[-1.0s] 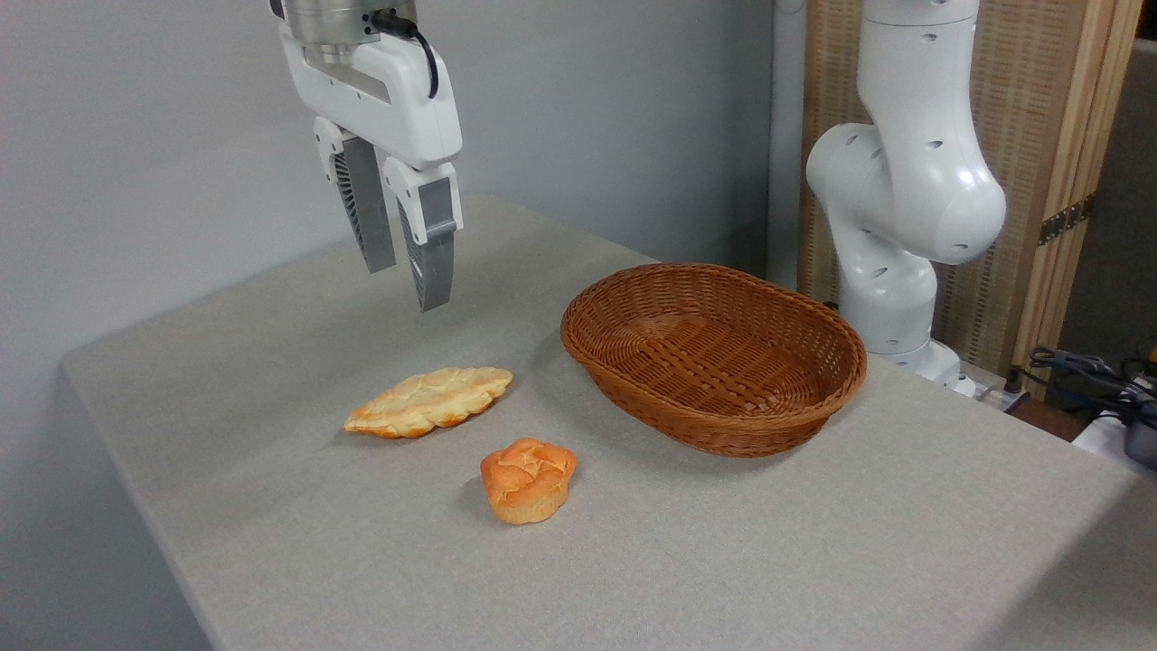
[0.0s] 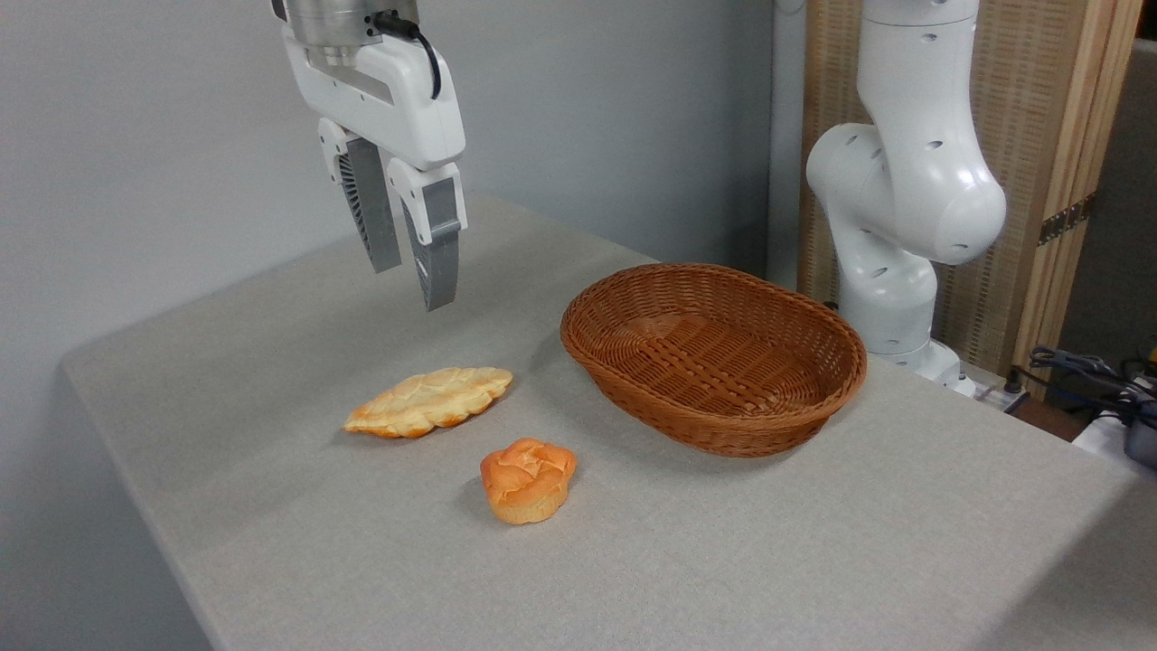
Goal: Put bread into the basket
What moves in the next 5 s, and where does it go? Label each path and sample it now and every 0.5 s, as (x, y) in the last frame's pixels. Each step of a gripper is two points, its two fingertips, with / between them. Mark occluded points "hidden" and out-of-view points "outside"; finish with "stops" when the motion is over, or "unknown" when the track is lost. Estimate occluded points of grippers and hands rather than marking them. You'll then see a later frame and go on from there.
orange muffin-shaped bread: (528, 479) (528, 479) (528, 479) (528, 479) (528, 479) (528, 479) (528, 479) (528, 479) (528, 479) (538, 439) (556, 371)
robot gripper: (441, 307)/(387, 269) (446, 307)/(392, 269) (446, 307)/(392, 269) (446, 307)/(393, 269) (446, 306)/(394, 269) (464, 338)/(414, 300) (494, 392)/(448, 351) (532, 469)/(491, 427) (548, 502)/(508, 461) (556, 460)/(519, 423) (569, 386)/(537, 358)

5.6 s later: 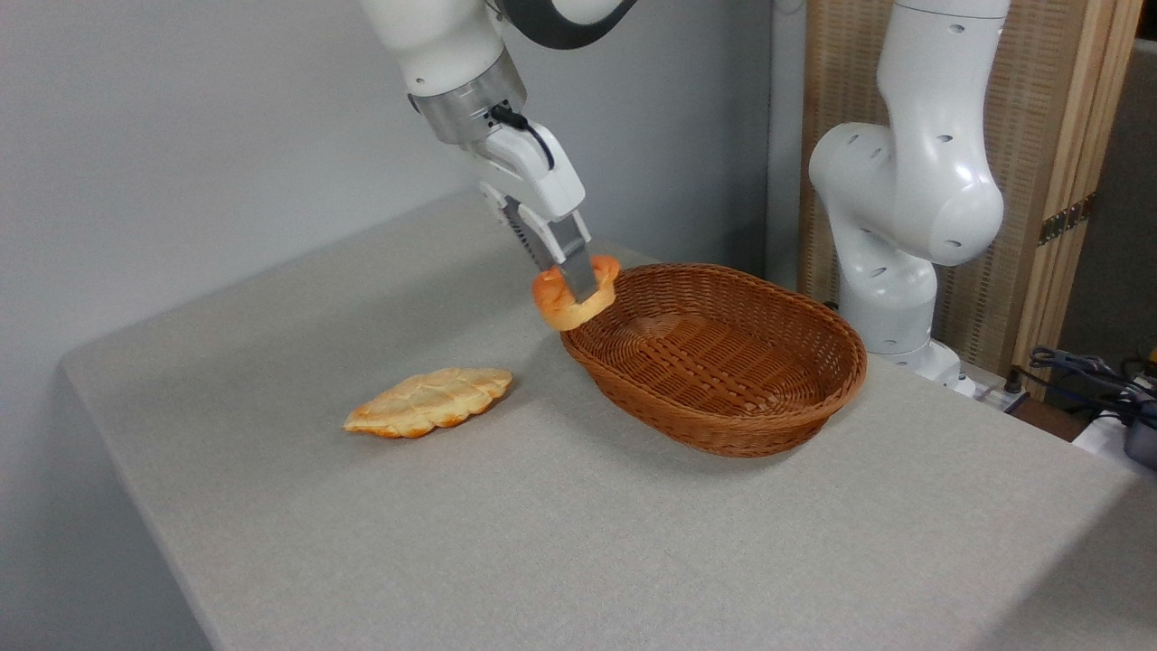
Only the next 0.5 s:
orange muffin-shaped bread: (577, 289) (634, 288)
robot gripper: (586, 297)/(559, 278) (645, 295)/(618, 278)

